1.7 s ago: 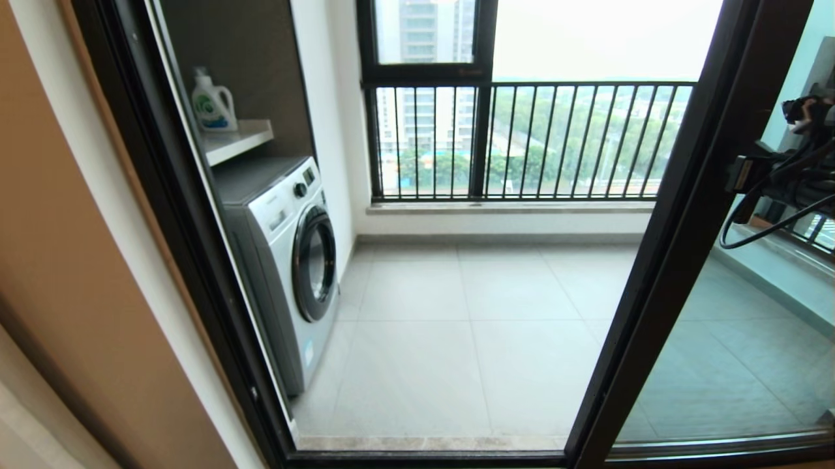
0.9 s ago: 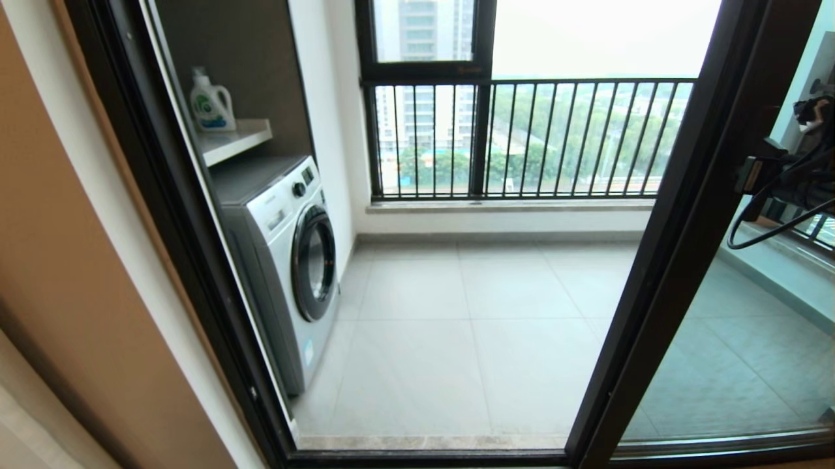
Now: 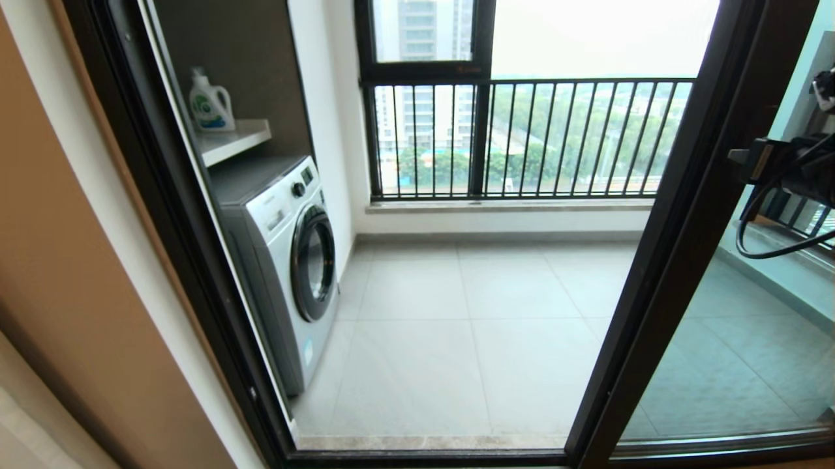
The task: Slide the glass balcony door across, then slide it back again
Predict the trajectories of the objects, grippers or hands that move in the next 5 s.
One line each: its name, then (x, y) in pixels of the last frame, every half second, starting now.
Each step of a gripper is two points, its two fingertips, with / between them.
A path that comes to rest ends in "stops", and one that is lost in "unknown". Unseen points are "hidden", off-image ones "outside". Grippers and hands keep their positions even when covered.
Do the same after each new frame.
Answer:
dark-framed sliding glass door: (746, 267) (746, 267) (746, 267) (746, 267) (746, 267) (746, 266) (744, 264) (740, 261) (731, 256) (718, 251) (701, 246)
robot's right gripper: (708, 140)/(710, 140) (828, 166)/(830, 166) outside (804, 157)/(806, 157) (768, 145)/(771, 145) (745, 142)/(747, 142) (728, 142)/(730, 142) (707, 146)/(709, 146) (690, 143)/(692, 143) (663, 139)/(665, 139) (622, 140)/(624, 140)

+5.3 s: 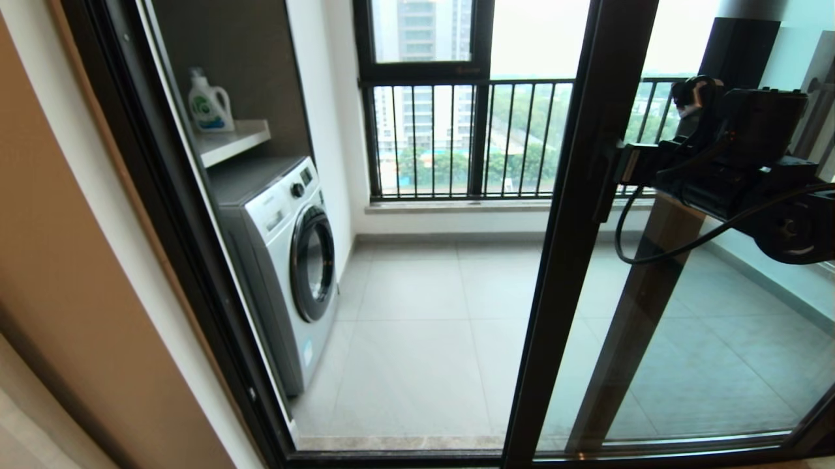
dark-framed sliding glass door: (691, 244) (676, 237) (661, 231) (653, 227) (650, 227) (643, 226) (627, 223) (618, 221) (610, 218) (603, 216) (603, 216)
robot's right gripper: (597, 141)/(599, 141) (553, 149)/(554, 149) (526, 148)/(527, 148) (514, 143)/(516, 143) (489, 146)/(491, 146) (470, 146)/(472, 146) (443, 149)/(445, 149) (445, 157)/(447, 157) (526, 169)/(528, 169) outside outside

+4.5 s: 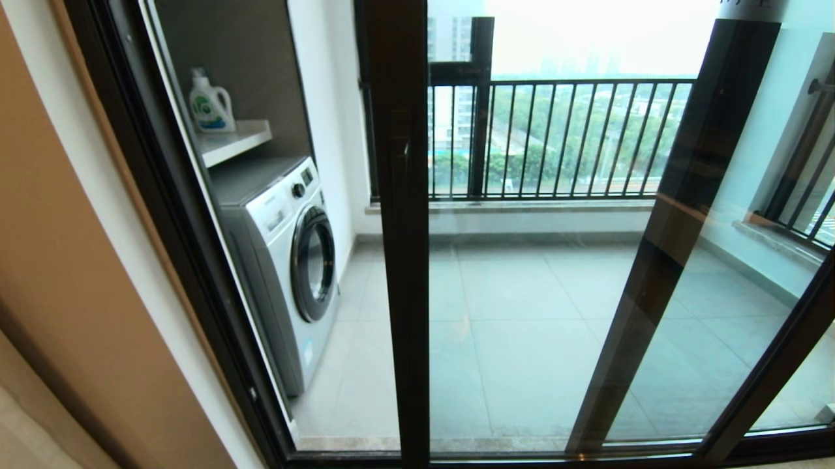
robot's left gripper: outside outside outside outside outside outside outside (46, 206)/(49, 206) (205, 89)/(207, 89) (315, 111)/(317, 112) (387, 123)/(389, 123)

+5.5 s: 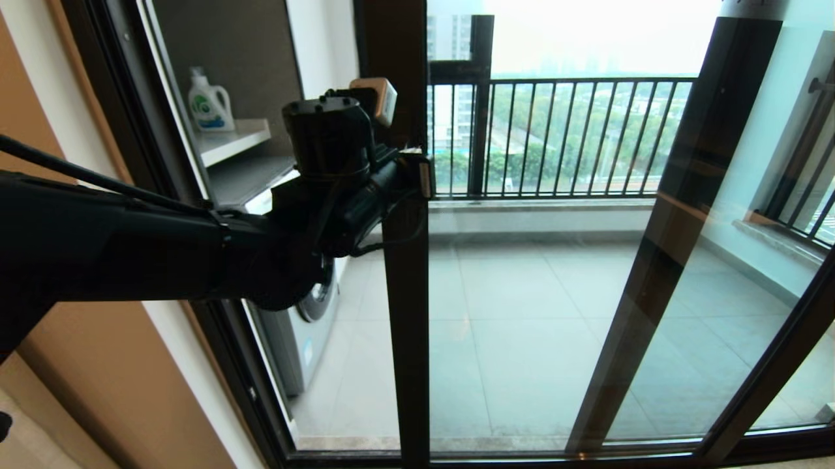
dark-framed sliding glass door: (603, 216) (603, 216) (603, 216) (601, 216) (593, 215) (583, 213) (568, 211) (553, 209) (535, 207) (516, 207) (498, 207)
robot's left gripper: (423, 138)/(426, 138) (435, 149)/(437, 149) (428, 155)/(430, 155) (414, 154)/(416, 154) (395, 155)/(397, 155) (384, 156)/(385, 156) (363, 155)/(365, 155) (332, 166)/(334, 166) (307, 166)/(309, 165) (276, 165)/(278, 165) (246, 166)/(248, 166)

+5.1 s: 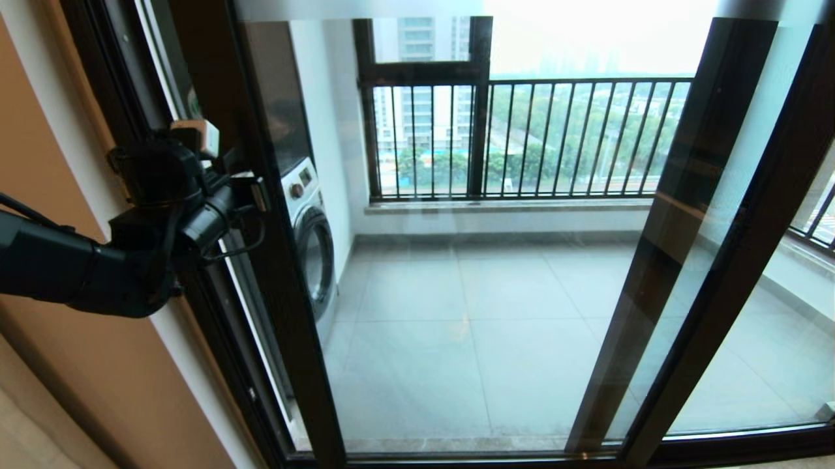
dark-framed sliding glass door: (496, 207) (475, 207) (462, 208) (450, 208) stops
robot's left gripper: (242, 166)/(244, 166) (213, 165)/(215, 165) (195, 163)/(197, 163) (169, 162)/(171, 162) (147, 165)/(149, 165) (137, 163)/(139, 163) (146, 155)/(148, 154) (172, 156)/(174, 155) (153, 147)/(156, 147) (110, 178)/(112, 178) (135, 194)/(137, 194)

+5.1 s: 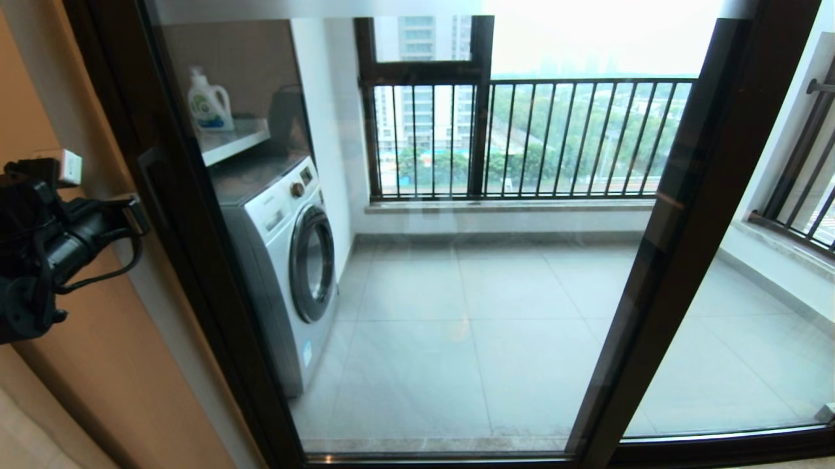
robot's left gripper: (137, 188)/(139, 188) (166, 192)/(168, 191) (182, 188)/(184, 188) (199, 178)/(201, 178) (199, 156)/(201, 156) (204, 167)/(206, 167) (162, 204)/(164, 204) (75, 184)/(76, 183) outside outside outside

